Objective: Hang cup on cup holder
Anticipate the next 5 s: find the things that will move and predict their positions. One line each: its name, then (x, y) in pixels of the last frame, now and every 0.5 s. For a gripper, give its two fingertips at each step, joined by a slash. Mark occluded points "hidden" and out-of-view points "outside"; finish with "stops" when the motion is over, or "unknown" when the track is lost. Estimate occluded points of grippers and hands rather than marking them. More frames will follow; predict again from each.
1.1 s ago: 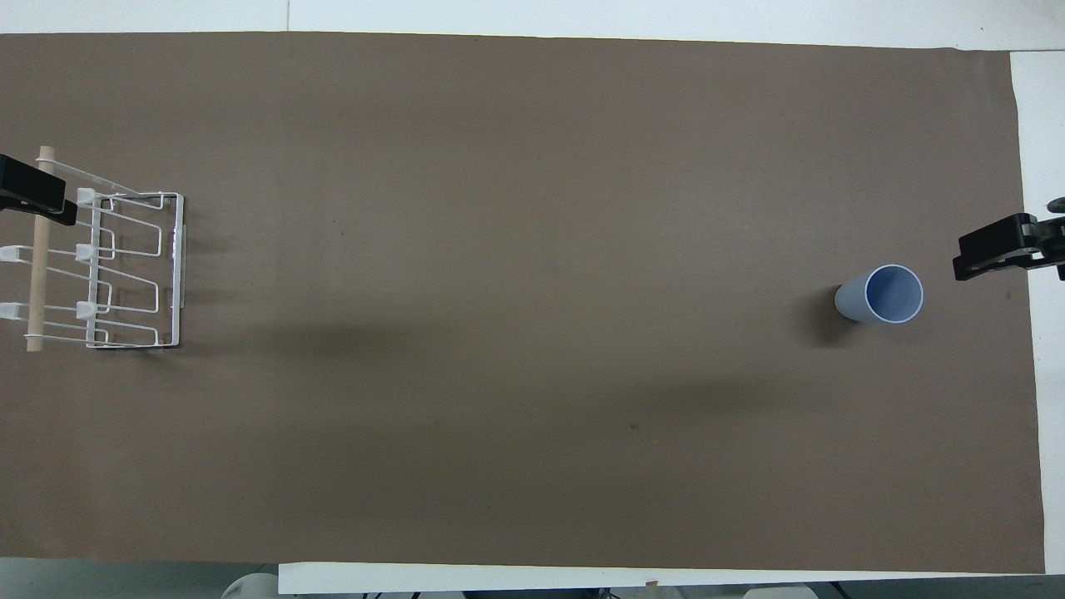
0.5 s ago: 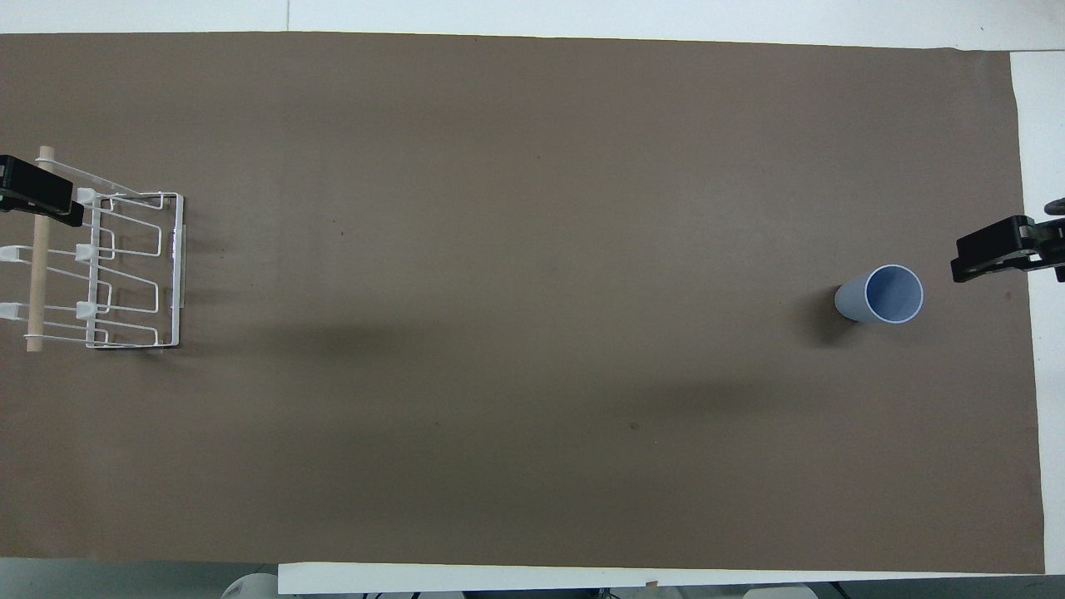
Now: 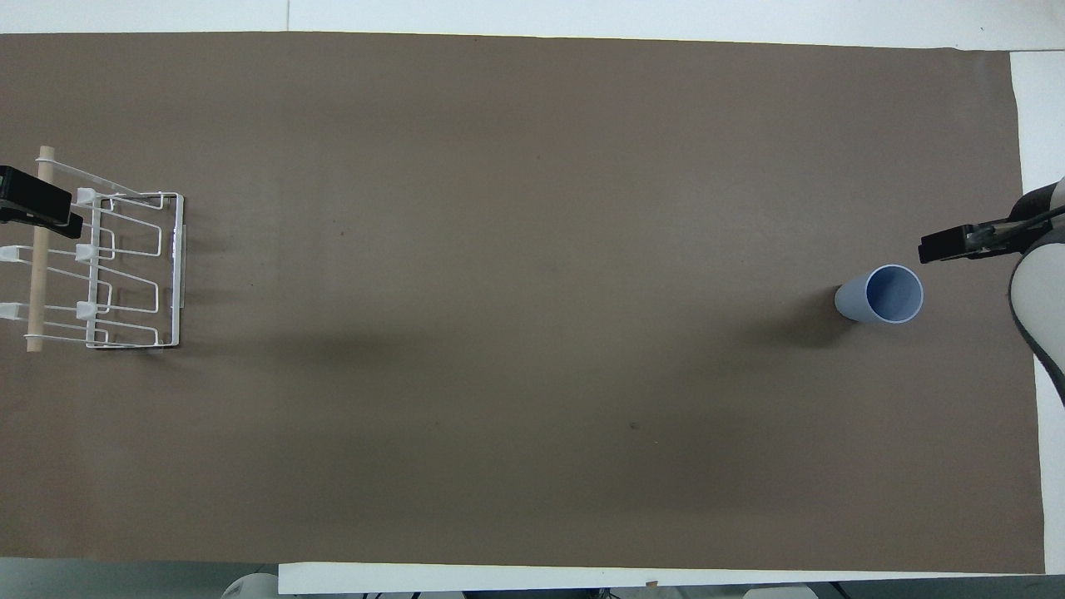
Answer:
blue plastic cup: (880, 295) (880, 295) (880, 294) (883, 291) (845, 285) (682, 263) (523, 257) (434, 278) (430, 282) (429, 278) (409, 276)
robot's left gripper: (69, 226)/outside (69, 228)/outside (78, 234)/outside (107, 244)/(14, 257) (123, 239)/(33, 271) (209, 227)/(151, 301) (292, 219)/(270, 314) (372, 207)/(371, 294) (409, 238)/(402, 316) (421, 254)/(412, 312) (399, 252)/(389, 310)
robot's right gripper: (1003, 244)/(925, 252) (960, 268)/(895, 273) (927, 286)/(882, 293) (902, 290)/(899, 291) (864, 284)/(862, 284) (696, 268)/(695, 268) (527, 279)/(525, 277) (461, 298)/(458, 296) (457, 301)/(454, 300) (458, 295)/(456, 293) (506, 278)/(480, 258)

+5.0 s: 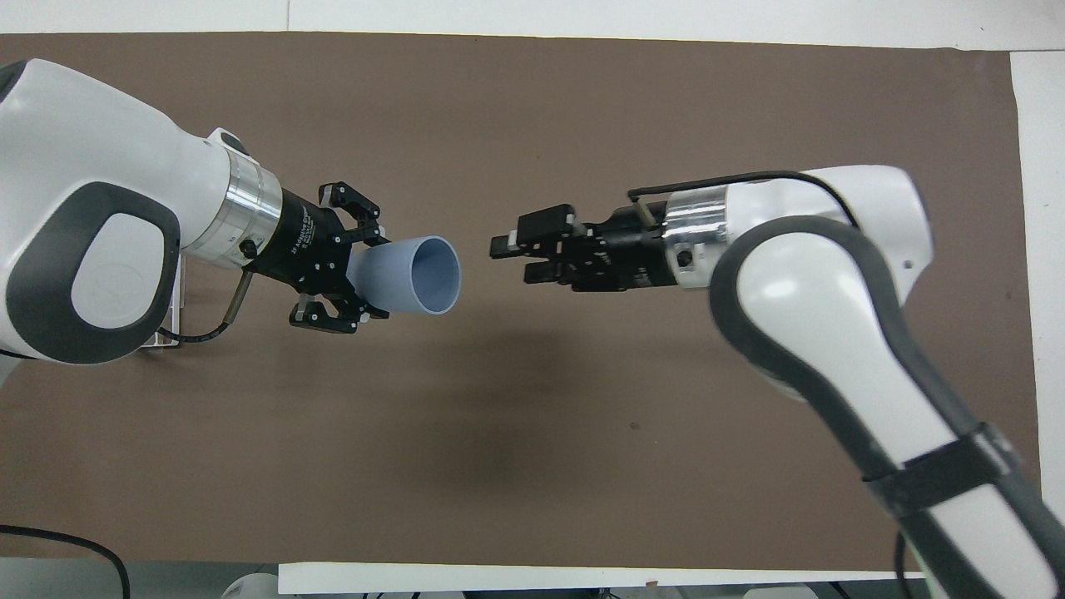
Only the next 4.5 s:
blue plastic cup: (408, 276) (318, 285) hidden (41, 148) (48, 153) (42, 164) hidden hidden hidden (115, 211)
robot's left gripper: (393, 252)/(383, 309) (238, 245)/(219, 299) (98, 175)/(69, 228) (29, 113)/(6, 172) (30, 124)/(13, 181) (19, 135)/(6, 191) (43, 140)/(27, 202) (49, 130)/(36, 202) (30, 143)/outside (47, 190)/outside
robot's right gripper: (518, 274)/(490, 253) (796, 239)/(740, 222) (995, 255)/(898, 258) (1045, 264)/(945, 261) (1061, 276)/(962, 273) outside/(970, 276) outside/(985, 279) stops

